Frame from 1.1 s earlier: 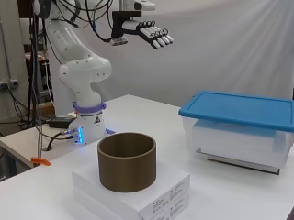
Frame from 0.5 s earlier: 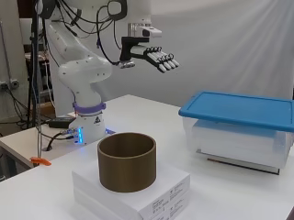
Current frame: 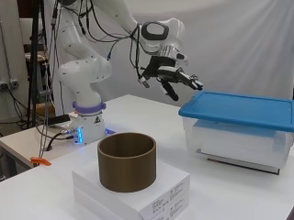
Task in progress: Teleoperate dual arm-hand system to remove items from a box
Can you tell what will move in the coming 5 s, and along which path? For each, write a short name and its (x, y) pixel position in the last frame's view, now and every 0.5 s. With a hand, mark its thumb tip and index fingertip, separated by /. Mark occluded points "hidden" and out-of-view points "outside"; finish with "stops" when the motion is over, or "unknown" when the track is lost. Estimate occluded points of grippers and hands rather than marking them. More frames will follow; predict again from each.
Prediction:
blue plastic lid: (243, 110) (243, 110) (254, 92) (261, 99) (266, 102) (257, 76) (209, 62) (202, 50) (179, 74) (168, 111) (168, 111)
black and white robot hand: (176, 99)/(201, 87) (182, 109)/(211, 105) (196, 62)/(221, 63) (212, 54)/(235, 55) (226, 54)/(247, 53) (226, 47)/(239, 39) (189, 32)/(200, 22) (176, 19)/(189, 14) (165, 17)/(183, 17) (177, 24)/(199, 20) (210, 58)/(233, 59)

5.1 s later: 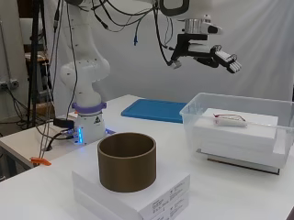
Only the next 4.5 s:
red and white snack packet: (230, 120) (230, 120) (230, 120) (229, 120) (229, 106) (209, 67) (156, 69) (109, 135) (123, 159) (123, 159)
black and white robot hand: (216, 65)/(240, 67) (215, 83)/(242, 86) (215, 100)/(245, 103) (217, 113)/(243, 116) (219, 107)/(236, 105) (204, 70)/(213, 61) (151, 69)/(166, 61) (107, 133)/(124, 127) (138, 131)/(160, 130) (194, 80)/(218, 84)

